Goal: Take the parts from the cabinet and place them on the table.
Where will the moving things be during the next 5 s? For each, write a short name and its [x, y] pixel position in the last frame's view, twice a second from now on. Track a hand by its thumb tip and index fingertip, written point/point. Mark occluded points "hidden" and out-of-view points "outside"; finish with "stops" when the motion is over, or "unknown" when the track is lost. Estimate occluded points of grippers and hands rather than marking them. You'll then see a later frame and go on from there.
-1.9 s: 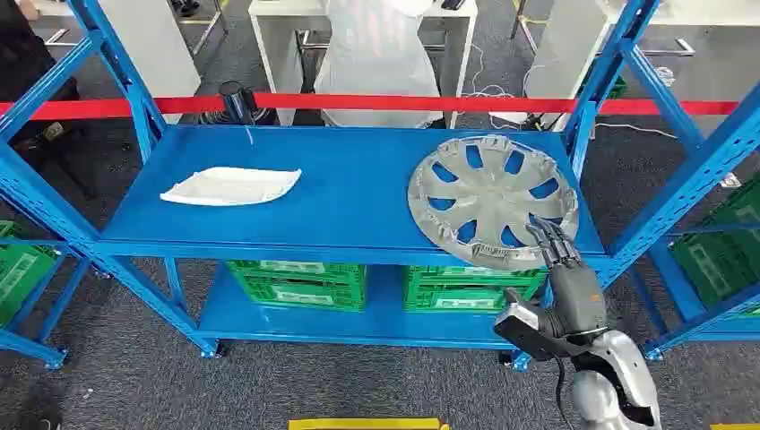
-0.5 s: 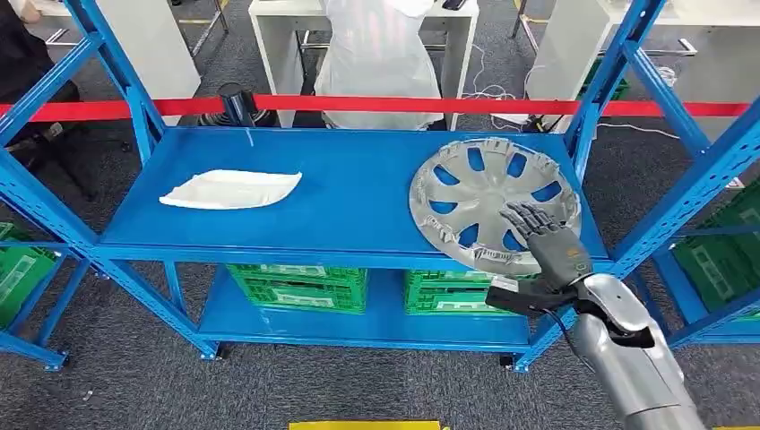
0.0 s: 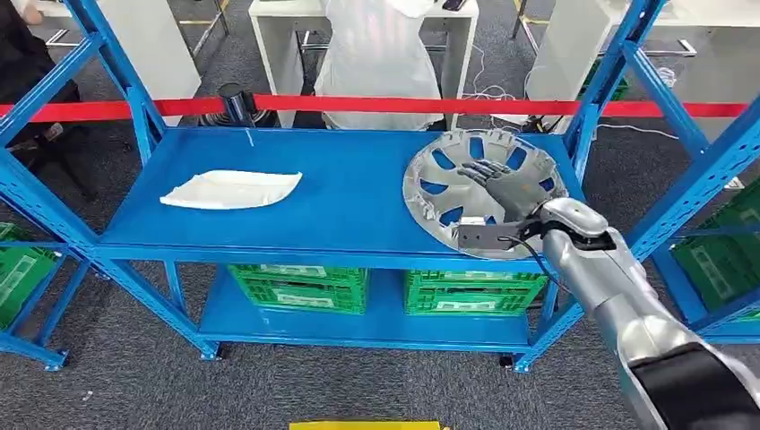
silver hubcap: [486, 194] [486, 194] [486, 194] [486, 194] [483, 196] [490, 200] [506, 204] [519, 181] [511, 194] [467, 213] [427, 220]
right robot hand: [471, 202]/[457, 171] [466, 221]/[451, 190] [470, 248]/[457, 221] [474, 252]/[458, 223] [477, 259]/[470, 233] [479, 261]/[475, 235] [480, 268]/[480, 246] [490, 260]/[493, 235] [494, 268]/[490, 238] [479, 272]/[474, 238] [459, 284]/[450, 246]

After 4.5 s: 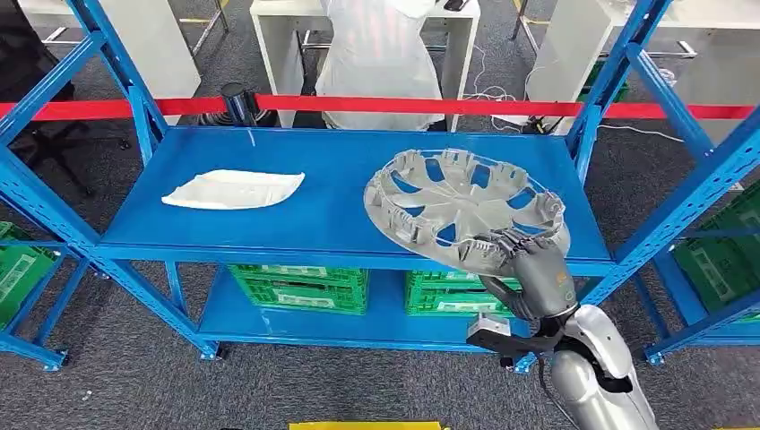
silver hubcap: [467, 213] [427, 220] [387, 226] [356, 237] [343, 246] [348, 248] [350, 250] [346, 244] [344, 243] [339, 248] [346, 247]
right robot hand: [479, 272]/[474, 238] [459, 284]/[450, 246] [440, 296]/[426, 254] [422, 310]/[403, 268] [411, 323]/[389, 282] [411, 328]/[389, 287] [411, 329]/[389, 289] [409, 322]/[386, 283] stops

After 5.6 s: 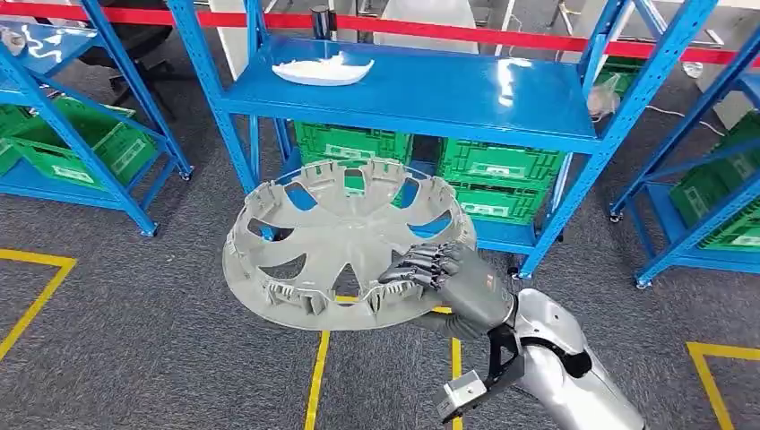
silver hubcap: [350, 244] [347, 257] [352, 270] [350, 265] [345, 269] [346, 266] [342, 263] [339, 266] [338, 277] [340, 288] [341, 289]
right robot hand: [407, 315]/[378, 279] [400, 333]/[372, 295] [405, 346]/[379, 308] [403, 347]/[375, 309] [405, 349]/[377, 311] [405, 348]/[376, 309] [404, 343]/[373, 306] [404, 342]/[371, 309] [405, 350]/[371, 321] [406, 358]/[373, 331] [405, 360]/[373, 331]

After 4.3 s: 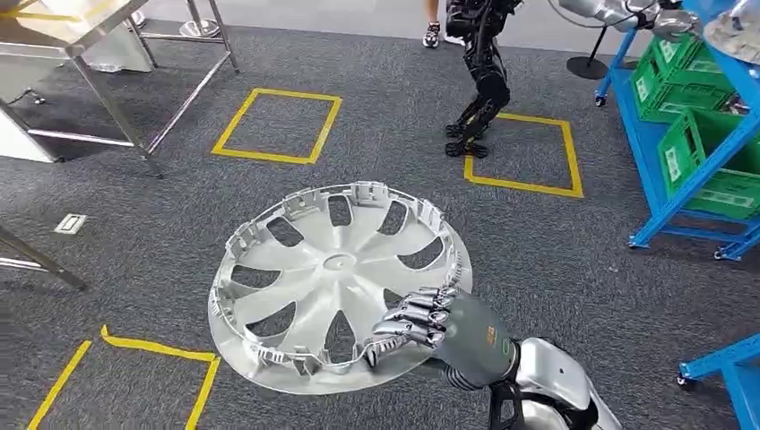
silver hubcap: [340, 287] [340, 288] [341, 289] [342, 290] [347, 297] [345, 293] [355, 288] [364, 284] [357, 285] [353, 283] [351, 281]
right robot hand: [406, 358]/[373, 330] [405, 360]/[373, 331] [405, 362]/[373, 332] [404, 363]/[373, 333] [405, 368]/[374, 335] [410, 364]/[379, 330] [414, 362]/[384, 327] [416, 360]/[386, 325] [412, 360]/[382, 324] [411, 356]/[381, 321] [411, 351]/[380, 317]

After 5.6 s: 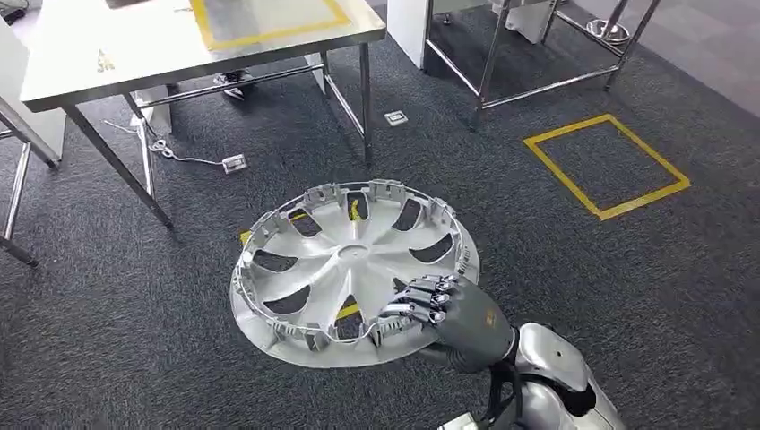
silver hubcap: [355, 273] [349, 274] [353, 270] [353, 270] [356, 267] [355, 272] [358, 274] [363, 270] [364, 263] [361, 249] [357, 234]
right robot hand: [410, 348]/[379, 312] [413, 347]/[384, 312] [409, 346]/[379, 311] [411, 344]/[381, 309] [407, 344]/[377, 310] [408, 345]/[378, 310] [409, 346]/[380, 310] [411, 347]/[382, 310] [413, 344]/[384, 306] [415, 337]/[385, 297] [418, 329]/[387, 288]

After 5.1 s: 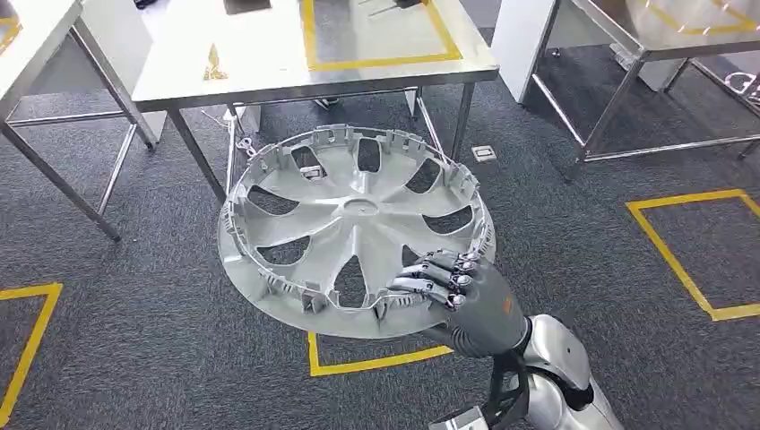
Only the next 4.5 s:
silver hubcap: [356, 232] [348, 241] [353, 241] [347, 246] [347, 248] [348, 249] [350, 245] [350, 249] [350, 242] [349, 234]

